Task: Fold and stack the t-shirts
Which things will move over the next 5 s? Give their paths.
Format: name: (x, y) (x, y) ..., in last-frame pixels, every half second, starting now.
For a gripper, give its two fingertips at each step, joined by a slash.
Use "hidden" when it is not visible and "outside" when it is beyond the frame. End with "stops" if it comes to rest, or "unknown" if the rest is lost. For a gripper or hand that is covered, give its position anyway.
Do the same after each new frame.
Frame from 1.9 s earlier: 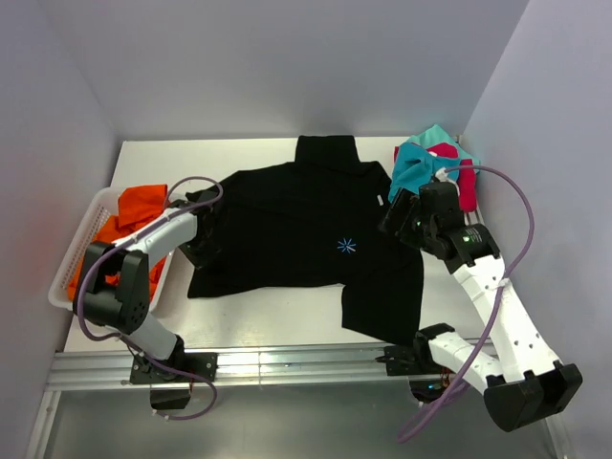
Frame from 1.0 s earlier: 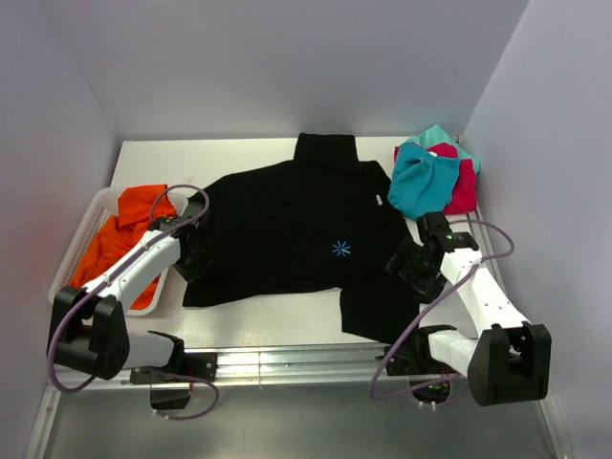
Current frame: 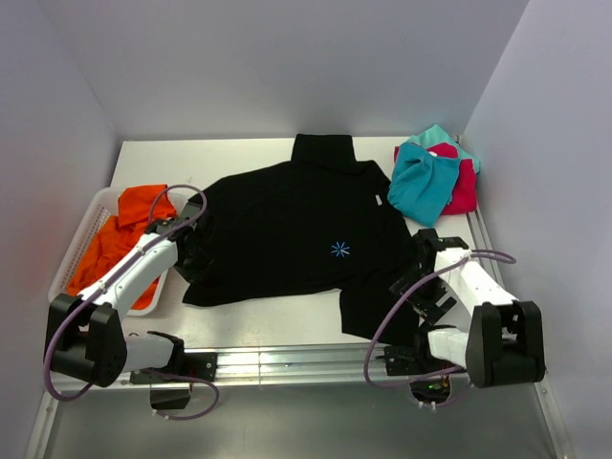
robot's left gripper: (201, 278)/(201, 278) (199, 282)/(199, 282) (198, 282)/(198, 282) (187, 251)/(187, 251) (172, 274)/(172, 274) (184, 315)/(201, 307) (202, 196)/(223, 184) (215, 205)/(218, 203) (215, 203)/(216, 202) (235, 189)/(236, 187) (234, 173)/(251, 157)
robot's right gripper: (394, 308)/(418, 330) (392, 311)/(416, 328) (399, 312)/(399, 312) (394, 280)/(394, 280) (397, 237)/(397, 237) (375, 215)/(394, 227) (338, 141)/(338, 142) (324, 167)/(324, 167) (337, 178)/(337, 178) (388, 168)/(388, 168) (386, 159)/(390, 165)

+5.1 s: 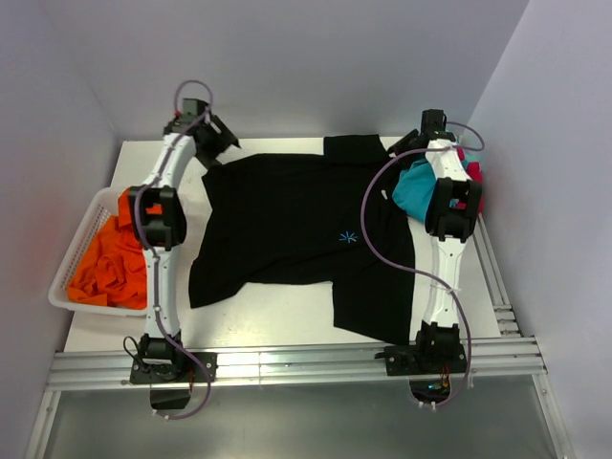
robot's left gripper: (221, 163)/(238, 146) (172, 160)/(188, 143) (194, 185)/(208, 171) (212, 181)/(215, 178) (206, 169)/(206, 169) (176, 168)/(193, 147) (148, 147)/(174, 125) (189, 262)/(221, 247) (200, 308)/(233, 295) (200, 308)/(233, 296) (192, 312)/(226, 300)
robot's right gripper: (385, 154)/(389, 161) (400, 118)/(404, 125) (400, 160)/(405, 166) (405, 162)/(409, 167) (408, 171)/(412, 176) (407, 175)/(411, 179) (381, 178)/(409, 187) (389, 251)/(417, 260) (380, 328)/(405, 333) (374, 330)/(394, 337) (365, 315)/(388, 320)

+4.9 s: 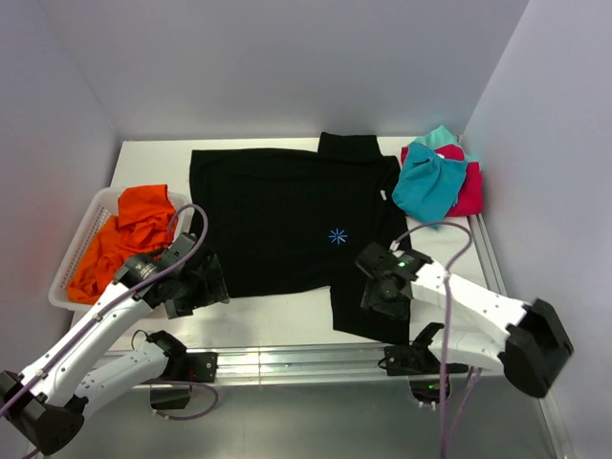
black t-shirt with blue star: (301, 229) (301, 229) (301, 229) (300, 229) (297, 220) stops
robot's left gripper: (193, 311)/(227, 299) (190, 312)/(225, 300) (190, 314)/(225, 303) (185, 314)/(221, 303) (184, 308)/(221, 297) (199, 303)/(228, 285) (193, 303)/(207, 284) (184, 318)/(196, 300) (187, 294)/(199, 275) (192, 303)/(204, 286) (194, 302)/(201, 292)
robot's right gripper: (368, 311)/(390, 318) (353, 332)/(375, 334) (356, 334)/(371, 336) (359, 333)/(359, 333) (347, 283)/(347, 283) (372, 276)/(372, 276) (390, 270)/(390, 270) (394, 270)/(394, 270) stops

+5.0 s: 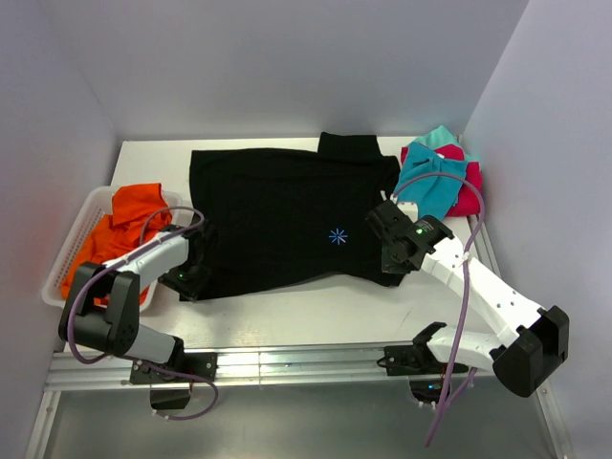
black t-shirt with blue star: (295, 216) (296, 214) (297, 209) (297, 202) (297, 195) (296, 193) (296, 193) (300, 195) (304, 197) (307, 204) (309, 225)
robot's left gripper: (193, 303)/(201, 292) (200, 293)/(200, 293) (202, 267)/(202, 267) (204, 227)/(204, 227) (192, 188)/(210, 166) (178, 198)/(201, 174) (194, 254)/(217, 233) (193, 250)/(215, 230) (205, 241)/(206, 240) (205, 242)/(205, 242) (201, 271)/(201, 271)
robot's right gripper: (396, 268)/(396, 268) (399, 267)/(399, 267) (396, 257)/(396, 257) (388, 230)/(388, 230) (354, 155)/(382, 162) (393, 195)/(424, 206) (374, 235)/(402, 245) (377, 222)/(403, 232) (401, 231)/(401, 231) (403, 235)/(403, 235) (411, 260)/(411, 260)

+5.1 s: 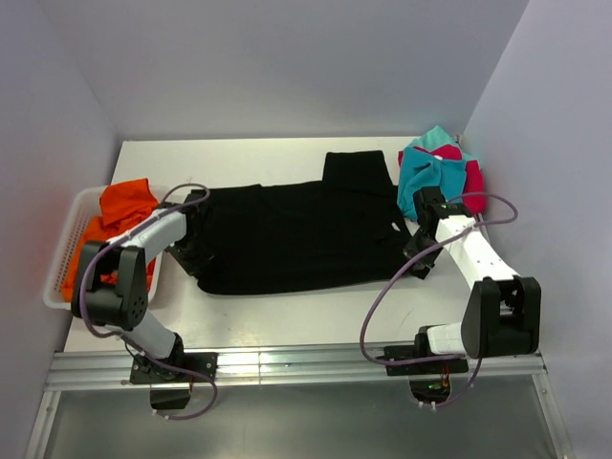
black t-shirt with blue star: (310, 232) (312, 249) (315, 254) stops
robot's left gripper: (200, 279)/(200, 279) (187, 296)/(205, 282) (180, 242)/(207, 219) (197, 189)/(218, 172) (201, 202)/(223, 185) (204, 203)/(225, 186) (200, 202)/(221, 183) (201, 215)/(222, 196) (192, 212)/(213, 196) (194, 213)/(213, 199) (198, 212)/(204, 208)
robot's right gripper: (413, 268)/(413, 268) (421, 282)/(427, 286) (416, 225)/(444, 248) (377, 147)/(400, 162) (370, 154)/(391, 166) (371, 162)/(389, 172) (375, 174)/(392, 181) (381, 179)/(381, 179) (385, 185)/(385, 185) (392, 194)/(392, 194) (392, 193)/(392, 193)

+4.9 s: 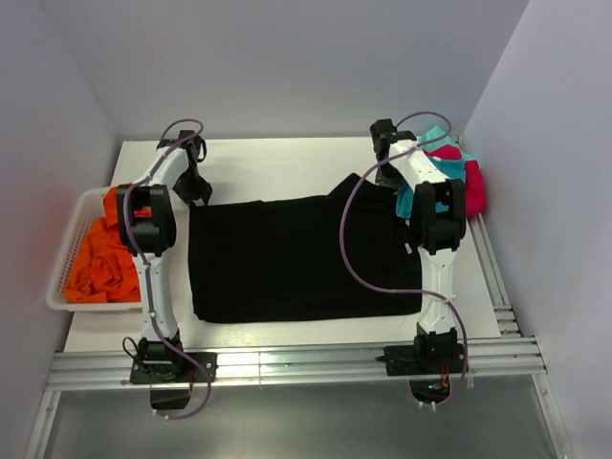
black t-shirt with blue star: (315, 255) (315, 255) (314, 254) (312, 257) (316, 268) (318, 273) (318, 273) (310, 270) (280, 256) (265, 249) (265, 249)
robot's left gripper: (197, 212)/(206, 206) (199, 211)/(199, 211) (199, 205)/(199, 205) (193, 208)/(193, 208) (188, 243)/(188, 243) (180, 269)/(207, 248) (187, 254)/(213, 236) (185, 246)/(212, 229) (175, 252)/(204, 234) (178, 231)/(205, 212) (191, 227)/(215, 208)
robot's right gripper: (392, 193)/(392, 193) (392, 193)/(392, 193) (394, 172)/(394, 172) (401, 184)/(401, 184) (412, 231)/(412, 231) (403, 252)/(431, 266) (406, 255)/(413, 258) (382, 233)/(382, 233) (296, 187)/(296, 187) (303, 154)/(328, 161) (342, 233)/(369, 238)

